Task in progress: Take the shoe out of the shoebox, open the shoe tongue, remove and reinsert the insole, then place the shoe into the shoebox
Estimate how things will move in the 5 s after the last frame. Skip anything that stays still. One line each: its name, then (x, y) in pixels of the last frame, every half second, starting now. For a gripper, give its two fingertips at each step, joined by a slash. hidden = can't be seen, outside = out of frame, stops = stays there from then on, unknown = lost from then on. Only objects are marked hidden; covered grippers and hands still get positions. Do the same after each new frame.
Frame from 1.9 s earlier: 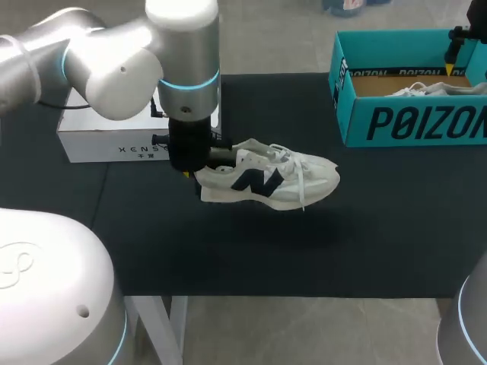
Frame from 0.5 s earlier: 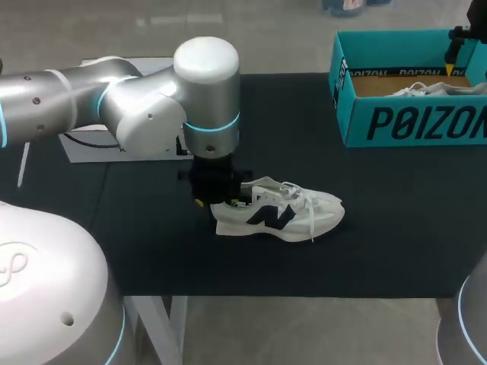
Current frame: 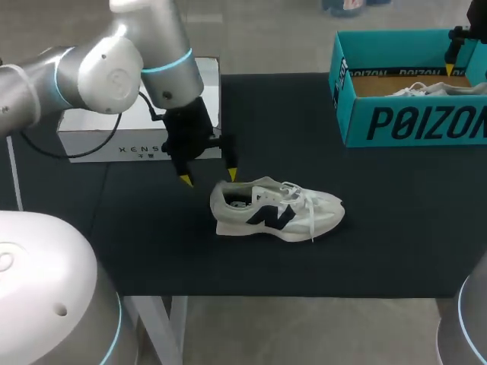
robot's left gripper: (231, 178)/(194, 184) (232, 164)/(196, 176) (232, 164)/(199, 187) (200, 170)/(179, 201) (191, 170)/(189, 203) (194, 193)/(205, 216) (202, 186)/(205, 213) (210, 181)/(208, 211) (213, 188)/(208, 218) (226, 193)/(220, 223) (237, 195)/(230, 223)

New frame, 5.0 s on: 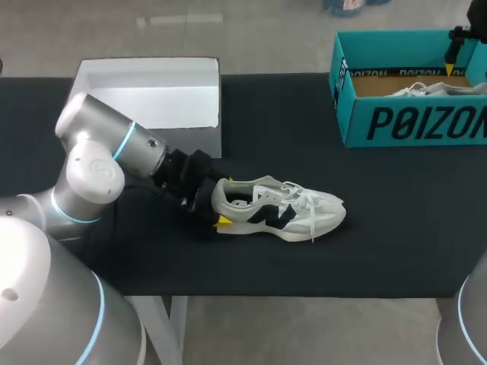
robot's right gripper: (449, 74)/(484, 78) (449, 74)/(484, 78) (449, 74)/(484, 78) (449, 74)/(484, 78) (449, 74)/(484, 78) (444, 72)/(480, 74) (420, 99)/(457, 102) (394, 143)/(432, 144) (382, 162)/(418, 161) (362, 150)/(401, 161) (323, 167)/(361, 182)

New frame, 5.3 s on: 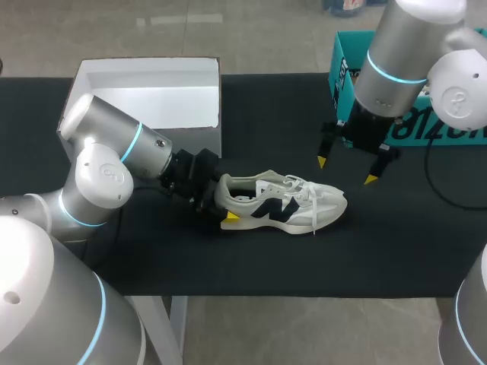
robot's right gripper: (324, 166)/(362, 180) (294, 172)/(335, 180) (263, 186)/(303, 186) (252, 185)/(291, 185) (251, 192)/(288, 187) (271, 189)/(308, 183) (288, 179)/(302, 178) (321, 176)/(322, 176) (327, 191)/(332, 192) (289, 177)/(324, 177) (290, 180)/(329, 167)

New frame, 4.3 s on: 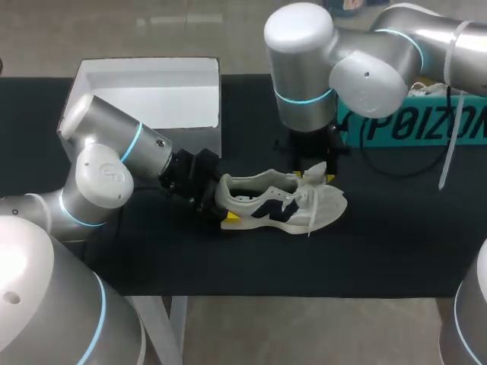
robot's right gripper: (306, 177)/(327, 180) (288, 176)/(329, 168) (282, 177)/(310, 159) (281, 175)/(284, 170) (264, 183)/(264, 183) (267, 181)/(267, 181) (267, 196)/(267, 196) (267, 195)/(267, 195) (270, 199)/(270, 190) (269, 209)/(269, 198) (271, 210)/(271, 210)

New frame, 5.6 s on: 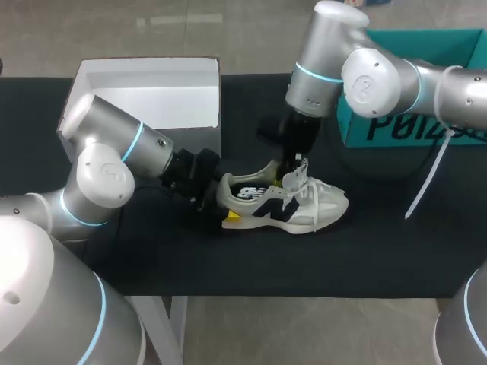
black insole: (284, 199) (291, 189) (274, 179) (255, 151) (260, 137) (269, 94) (289, 103) (306, 103) (316, 123) (313, 137) (308, 138)
robot's right gripper: (278, 191)/(278, 191) (293, 179)/(293, 179) (272, 165)/(272, 165) (256, 129)/(256, 129) (267, 123)/(267, 123) (274, 79)/(274, 79) (295, 89)/(295, 89) (313, 87)/(313, 87) (326, 110)/(327, 110) (329, 122)/(329, 122) (318, 127)/(318, 127)

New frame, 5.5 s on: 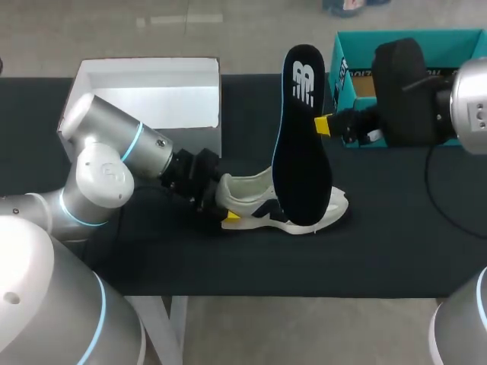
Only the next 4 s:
black insole: (302, 138) (301, 134) (294, 131) stops
robot's left gripper: (240, 196)/(238, 219) (240, 196)/(238, 219) (240, 196)/(238, 219) (239, 194)/(237, 217) (234, 191)/(235, 220) (234, 193)/(236, 222) (232, 181)/(234, 212) (232, 169)/(234, 201) (229, 169)/(232, 200)
robot's right gripper: (317, 125)/(317, 125) (315, 119)/(315, 119) (308, 117)/(308, 117) stops

